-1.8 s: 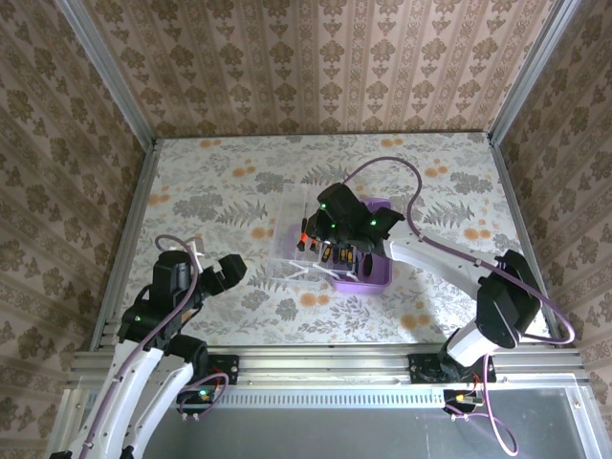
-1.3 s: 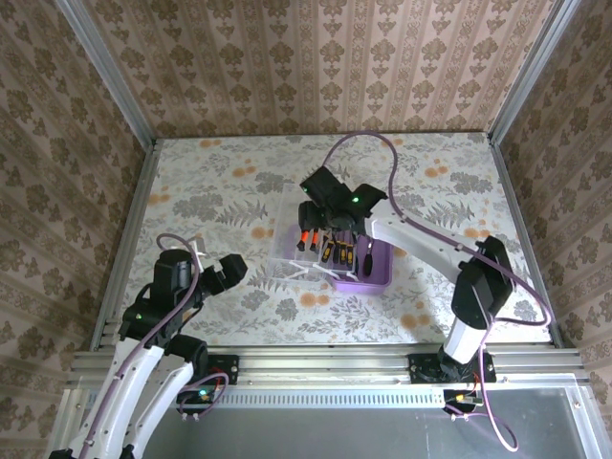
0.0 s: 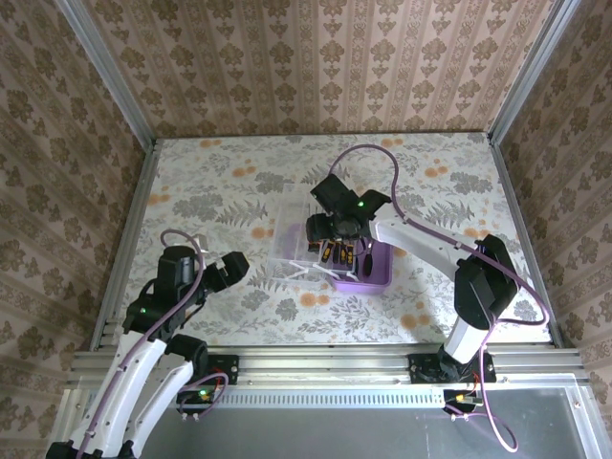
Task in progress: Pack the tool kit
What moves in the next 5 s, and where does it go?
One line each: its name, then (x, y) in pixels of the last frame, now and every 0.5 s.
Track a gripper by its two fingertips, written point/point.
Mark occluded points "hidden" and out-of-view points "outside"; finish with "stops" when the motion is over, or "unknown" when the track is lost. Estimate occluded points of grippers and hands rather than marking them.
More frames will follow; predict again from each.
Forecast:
orange and black screwdriver: (311, 223) (306, 228) (306, 228) (306, 228) (306, 228) (307, 228) (308, 226) (314, 223) (323, 224) (331, 225) (338, 226)
orange and black screwdriver: (312, 229) (312, 229) (312, 229) (312, 229) (312, 229) (313, 229) (313, 228) (320, 225) (328, 226) (337, 227) (343, 228)
robot's left gripper: (217, 273)/(244, 260) (220, 274)/(245, 262) (237, 251)/(246, 248) (245, 231)/(255, 226) (266, 237)/(272, 234) (275, 241)/(276, 241) (270, 242)/(271, 242) (265, 230)/(266, 230) (277, 221)/(278, 222) (304, 211)/(305, 211) (329, 217)/(330, 217)
robot's right gripper: (315, 232)/(339, 230) (315, 235)/(338, 233) (382, 199)/(397, 202) (417, 250)/(425, 254) (403, 251)/(411, 257) (398, 251)/(405, 256) (395, 252)/(402, 257) (386, 254)/(392, 258) (383, 258)/(389, 262) stops

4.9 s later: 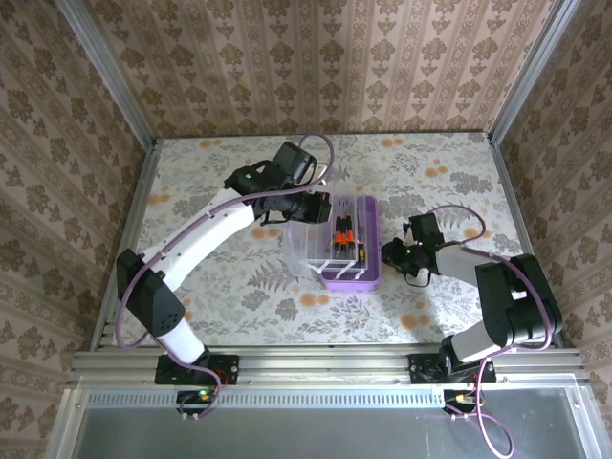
purple toolbox with clear lid: (331, 232) (330, 232) (329, 231) (333, 231) (339, 233) (344, 237) (345, 238) (344, 238) (341, 237) (324, 231) (313, 228)
orange and black screwdriver: (338, 226) (337, 226) (336, 226) (339, 226) (349, 232) (348, 234) (347, 234) (346, 234) (343, 233) (326, 227) (315, 223)
orange and black screwdriver: (343, 228) (343, 228) (342, 228) (344, 228) (354, 234) (355, 236) (354, 236) (354, 236) (350, 235) (333, 229) (323, 225)
robot's left gripper: (327, 216)/(328, 216) (341, 198)/(349, 200) (216, 218)/(250, 209) (243, 228)/(275, 221) (275, 216)/(308, 214) (279, 218)/(311, 217) (280, 217)/(313, 218) (279, 194)/(311, 192) (296, 210)/(326, 210) (275, 209)/(306, 207) (271, 211)/(303, 209)
robot's right gripper: (379, 257)/(385, 261) (378, 257)/(384, 261) (377, 256)/(384, 260) (377, 256)/(384, 260) (377, 256)/(384, 260) (376, 256)/(383, 260) (378, 252)/(387, 257) (378, 228)/(391, 234) (363, 233)/(371, 236) (340, 222)/(347, 226) (325, 220)/(335, 225)

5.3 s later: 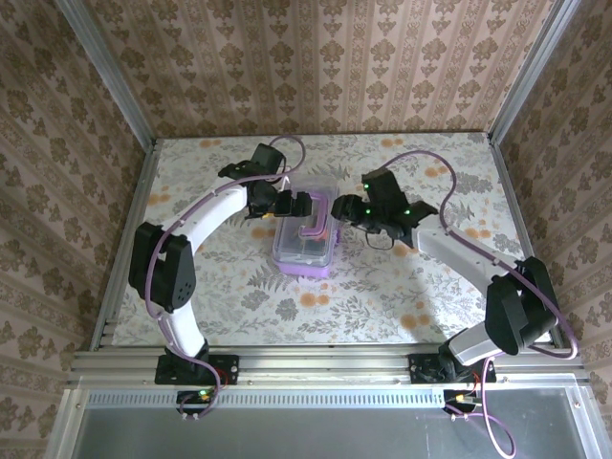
purple toolbox with clear lid: (307, 226) (304, 222) (302, 218) (301, 215) (300, 213) (298, 212) stops
orange and black screwdriver: (309, 221) (306, 217) (304, 213) (303, 210) (301, 209) (300, 208) stops
orange and black screwdriver: (317, 223) (314, 219) (311, 215) (310, 212) (309, 211) (307, 209) stops
robot's left gripper: (275, 213)/(306, 213) (282, 215)/(309, 216) (281, 209)/(302, 209) (279, 205)/(299, 203) (278, 204)/(297, 202) (275, 201)/(296, 201) stops
robot's right gripper: (336, 210)/(352, 216) (334, 222)/(350, 231) (332, 216)/(345, 227) (331, 205)/(344, 218) (329, 202)/(338, 217) (336, 204)/(344, 221) (326, 207)/(333, 225) (320, 206)/(327, 224) (325, 204)/(331, 222) (327, 199)/(333, 215) (327, 202)/(332, 215)

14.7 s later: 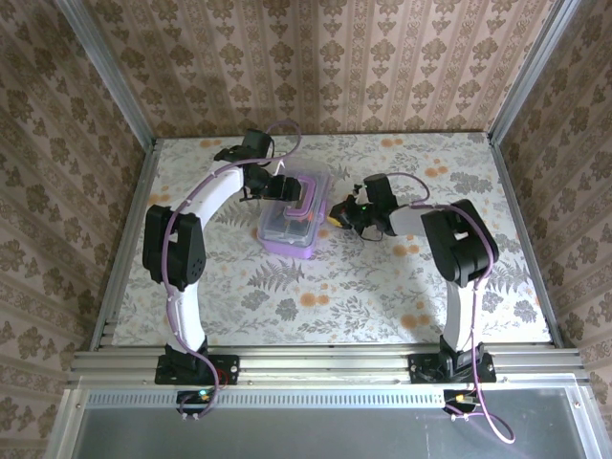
purple toolbox with clear lid: (294, 208) (302, 207) (311, 206) (319, 207) (323, 212) stops
orange and black screwdriver: (295, 204) (304, 203) (313, 202) (321, 202) (325, 208) stops
orange and black screwdriver: (303, 206) (312, 205) (321, 204) (329, 204) (333, 209) stops
robot's left gripper: (276, 197)/(297, 198) (275, 197)/(296, 198) (282, 197)/(303, 192) (298, 201)/(320, 197) (298, 208)/(328, 203) (235, 198)/(271, 201) (186, 232)/(226, 230) (199, 239)/(235, 246) (198, 231)/(232, 238) (176, 218)/(210, 216) (176, 218)/(209, 215)
robot's right gripper: (329, 216)/(329, 216) (370, 215)/(370, 215) (386, 220)/(387, 221) (393, 220)/(393, 221) (398, 220)/(398, 221) (396, 212)/(415, 227) (411, 205)/(438, 219) (398, 227)/(431, 224) (394, 229)/(427, 222) (400, 224)/(433, 220) (407, 210)/(439, 209)

